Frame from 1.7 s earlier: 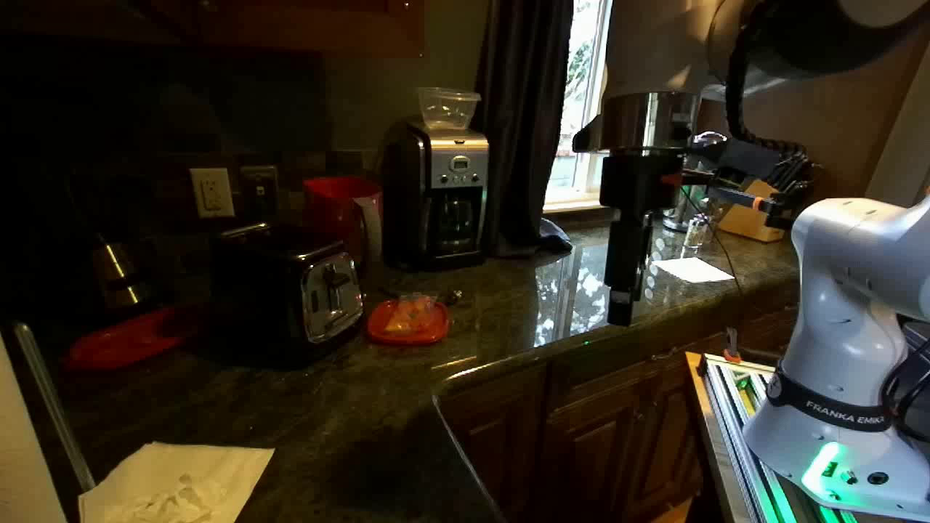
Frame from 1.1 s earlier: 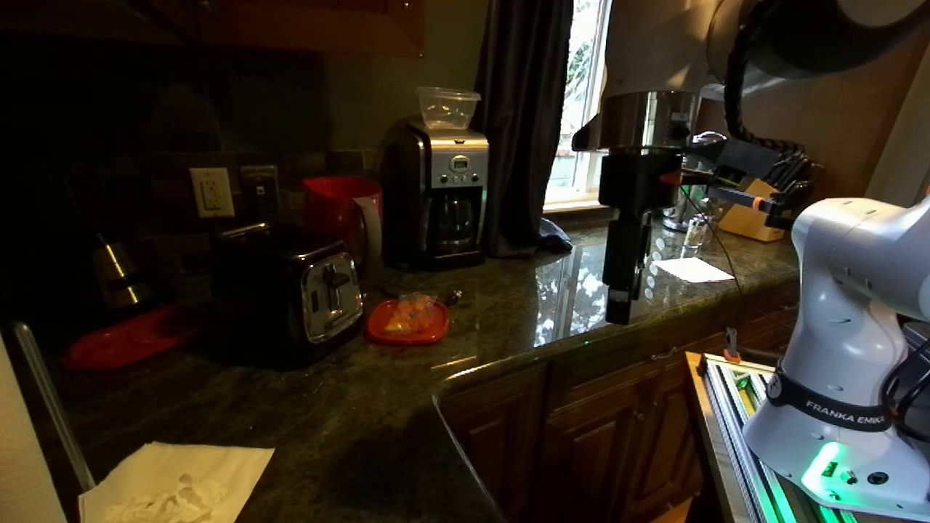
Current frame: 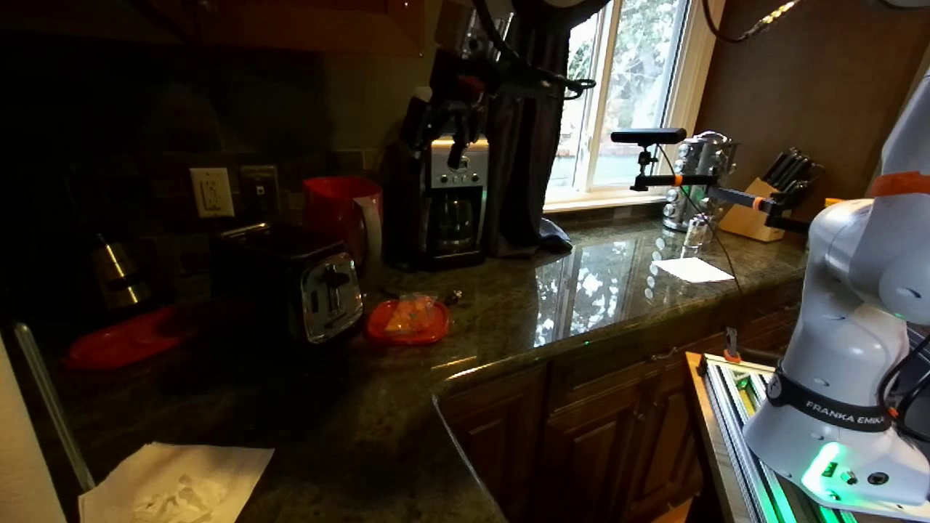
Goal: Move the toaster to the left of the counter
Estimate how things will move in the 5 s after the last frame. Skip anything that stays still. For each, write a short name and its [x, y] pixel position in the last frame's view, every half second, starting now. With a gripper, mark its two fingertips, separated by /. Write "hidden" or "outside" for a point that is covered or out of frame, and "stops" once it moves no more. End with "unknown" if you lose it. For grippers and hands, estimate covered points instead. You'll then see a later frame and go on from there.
black toaster: [286, 295] [286, 295] [286, 295] [286, 295] [286, 295] [286, 295] [286, 295] [286, 295] [286, 295] [272, 295] [255, 295]
gripper: [450, 167]/[415, 173] [429, 165]/[391, 170] [369, 167]/[329, 178] [329, 190]/[290, 205] [315, 191]/[275, 203] [299, 220]/[270, 228] [290, 236]/[262, 244] [293, 236]/[270, 243] [300, 243]/[278, 249] [293, 251]/[284, 254] [288, 252]/[281, 254]

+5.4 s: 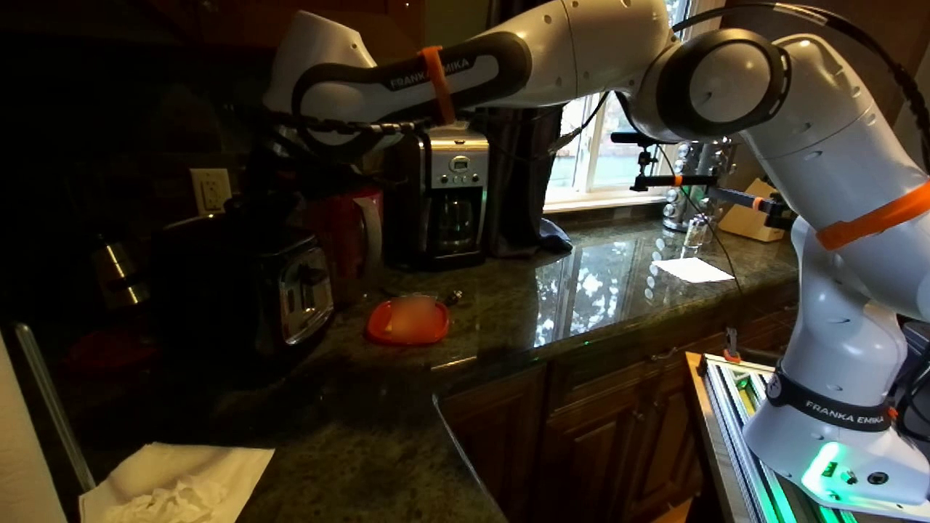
black toaster: [241, 295] [204, 315] [169, 332] [152, 324] [207, 332] [259, 350] [295, 370] [294, 396] [299, 380] [274, 403] [251, 442]
red plastic lid: [135, 338] hidden hidden hidden [135, 338] [135, 338] [135, 338] [135, 338] [135, 338] [156, 335] [207, 328]
gripper: [255, 246]/[248, 249] [204, 254]/[197, 258] [195, 274]/[190, 279] [176, 259]/[170, 264] [230, 269]/[224, 274] [300, 276]/[295, 281] [318, 303]/[314, 309] [324, 335]/[322, 344] [336, 305]/[332, 314] [316, 338]/[314, 348] [306, 389]/[307, 402]

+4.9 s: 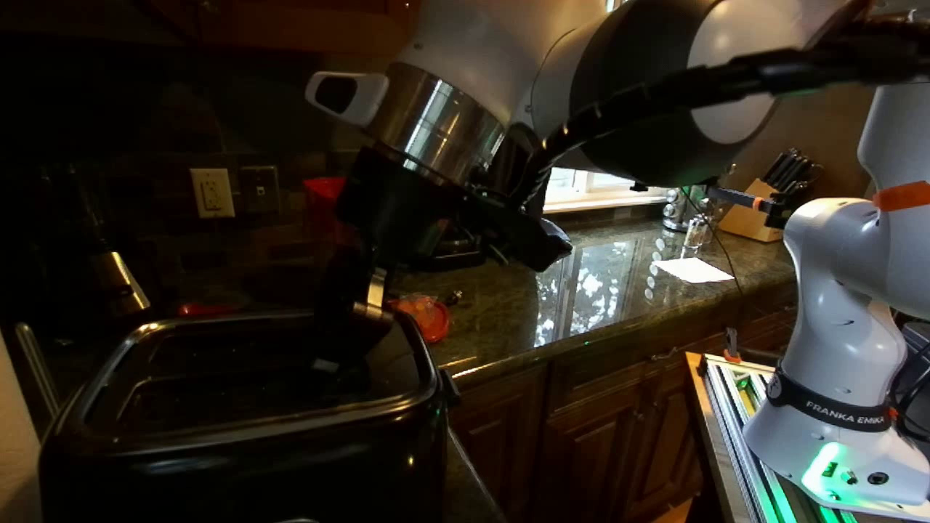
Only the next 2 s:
black toaster: [250, 437] [253, 454] [275, 464] [299, 474] [320, 482]
gripper: [307, 374]/[307, 387] [309, 414]/[310, 429] [320, 443]/[322, 459] [344, 488]/[348, 507] [307, 378]/[308, 430]

